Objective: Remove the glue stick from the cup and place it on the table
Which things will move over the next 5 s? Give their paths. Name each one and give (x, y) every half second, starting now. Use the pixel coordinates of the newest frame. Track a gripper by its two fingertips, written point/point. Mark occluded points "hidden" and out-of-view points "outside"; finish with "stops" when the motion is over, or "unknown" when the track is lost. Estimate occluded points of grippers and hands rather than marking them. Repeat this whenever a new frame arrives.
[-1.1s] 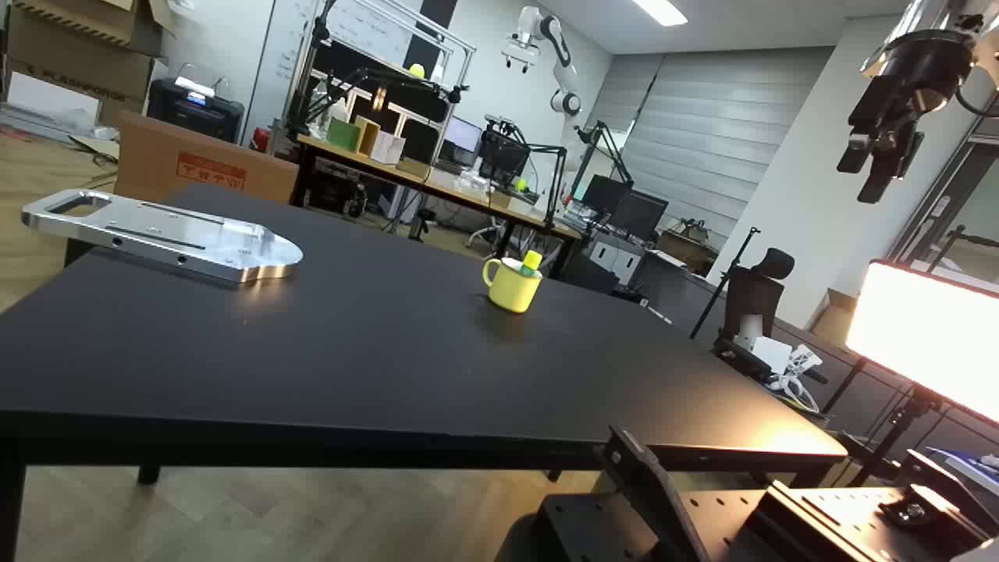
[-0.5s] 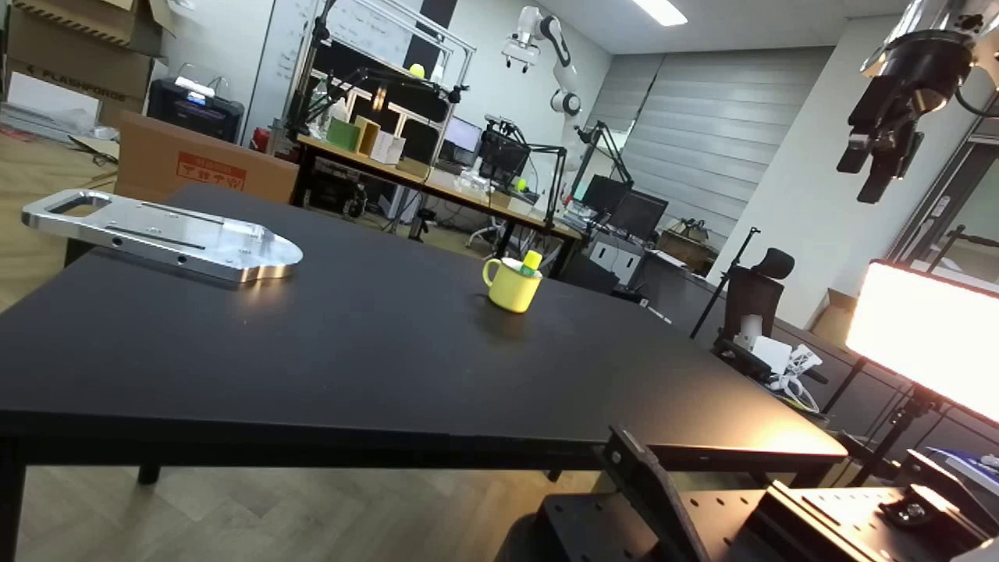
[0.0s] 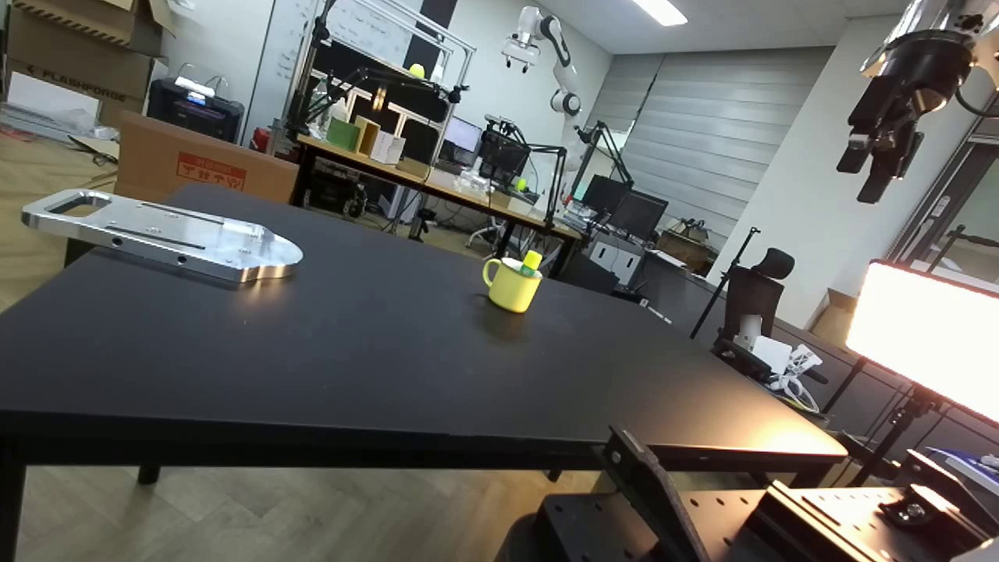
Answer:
gripper: (864, 200)/(846, 173) (864, 200)/(846, 173) (824, 202)/(806, 181) (735, 211)/(720, 199) (656, 191)/(643, 186) (661, 194)/(648, 188) (660, 194)/(647, 189) (638, 185)/(623, 181) (584, 207)/(569, 201) (550, 224)/(534, 219) (542, 242)/(525, 239)

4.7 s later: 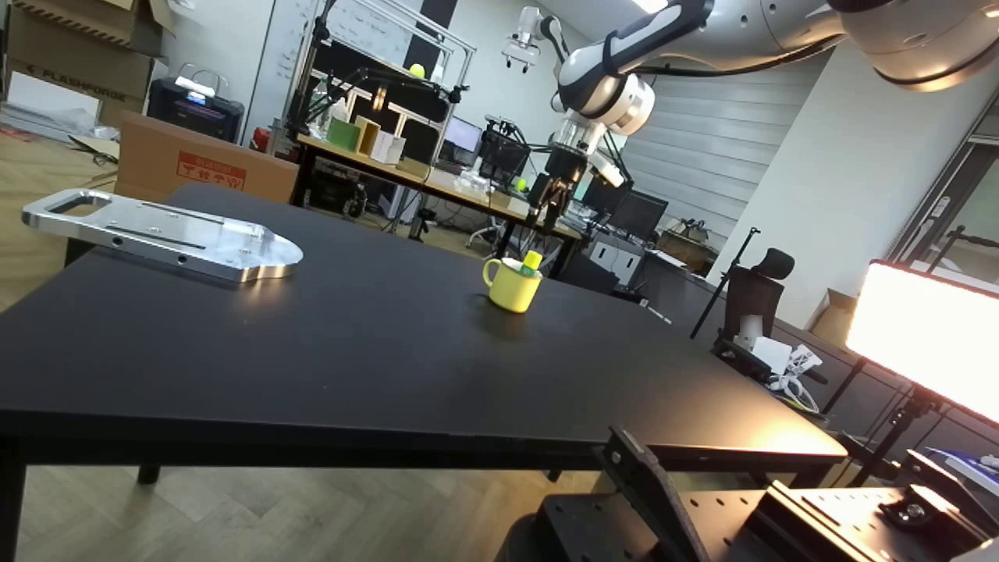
green and yellow glue stick: (523, 278) (523, 278) (523, 278) (524, 278) (536, 264) (571, 218) (627, 226) (689, 265) (698, 298) (694, 329) (694, 340)
gripper: (546, 230)/(530, 226) (541, 247)/(524, 244) (539, 257)/(523, 254) (537, 262)/(526, 260) (548, 265)/(542, 262) (580, 208)/(574, 206) (659, 192)/(653, 190) (717, 251)/(710, 249) (716, 294)/(708, 292) (710, 317)/(702, 315) (709, 328)/(702, 326)

